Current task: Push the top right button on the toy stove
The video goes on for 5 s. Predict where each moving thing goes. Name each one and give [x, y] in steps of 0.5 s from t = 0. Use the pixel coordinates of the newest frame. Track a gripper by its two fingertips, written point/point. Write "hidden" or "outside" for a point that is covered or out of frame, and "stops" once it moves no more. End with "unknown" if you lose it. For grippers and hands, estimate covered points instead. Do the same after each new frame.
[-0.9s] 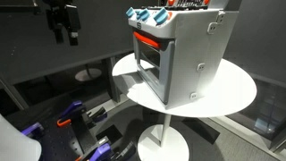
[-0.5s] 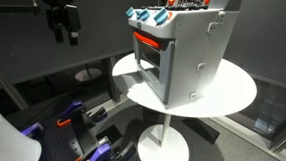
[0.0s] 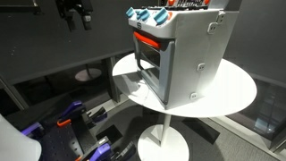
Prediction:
black two-finger gripper: [72, 30]/[88, 30] [93, 8]/[110, 3] outside outside outside outside outside outside outside outside outside

